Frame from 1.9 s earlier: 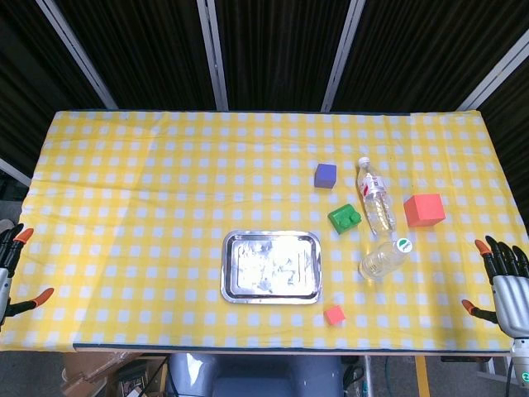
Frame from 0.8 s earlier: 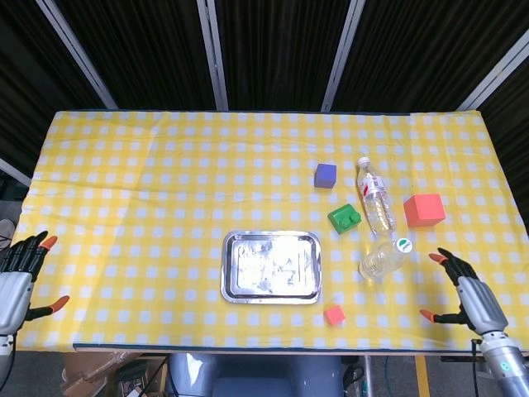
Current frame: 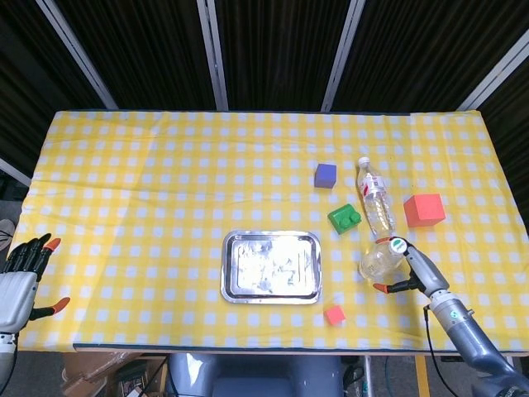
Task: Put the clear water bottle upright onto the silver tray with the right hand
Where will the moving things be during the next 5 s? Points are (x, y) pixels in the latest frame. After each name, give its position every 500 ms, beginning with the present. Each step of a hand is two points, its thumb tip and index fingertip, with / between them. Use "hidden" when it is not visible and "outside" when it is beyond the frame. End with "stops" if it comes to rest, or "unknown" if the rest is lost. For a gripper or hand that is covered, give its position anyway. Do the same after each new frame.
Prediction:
clear bottle with green-and-white cap: (381, 259) (383, 256) (380, 256) (327, 269) (312, 253) (326, 213) (331, 253) (331, 259) (341, 224) (338, 253) (318, 274)
right robot hand: (374, 285)/(376, 241) (362, 260)/(372, 243) (359, 261)/(368, 244) (308, 279)/(314, 260) (293, 262)/(299, 243) (298, 227)/(304, 205) (308, 261)/(312, 243) (309, 267)/(313, 250) (315, 241)/(318, 221) (314, 265)/(316, 246) (298, 281)/(301, 265)

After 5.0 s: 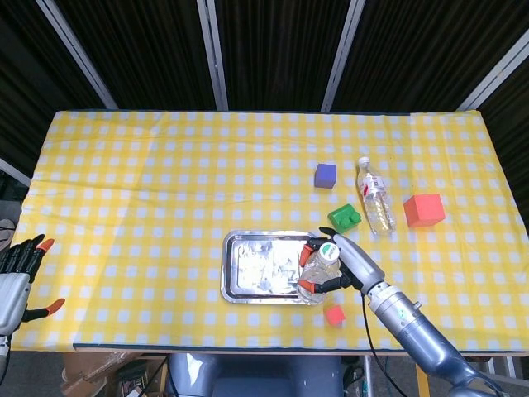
clear bottle with green-and-white cap: (318, 274) (357, 260) (405, 251) (340, 261) (365, 248) (387, 260) (305, 278) (263, 271) (288, 258) (287, 262) (294, 264)
right robot hand: (298, 281)/(301, 265) (340, 263)/(344, 249) (388, 253)/(392, 240) (322, 269)/(325, 252) (345, 253)/(350, 238) (369, 265)/(372, 250) (287, 287)/(290, 270) (245, 279)/(248, 263) (270, 264)/(275, 249) (273, 266)/(277, 251) (279, 270)/(283, 255)

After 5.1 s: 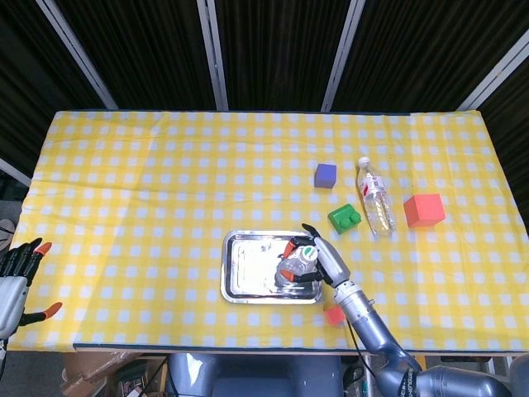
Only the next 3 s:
clear bottle with green-and-white cap: (296, 265) (290, 274) (284, 276) (292, 272) (300, 269) stops
right robot hand: (280, 270)/(284, 256) (273, 287)/(274, 266) (269, 296)/(266, 246) (285, 290)/(287, 235) (319, 286)/(322, 230) (371, 286)/(375, 228) (444, 285)/(455, 228)

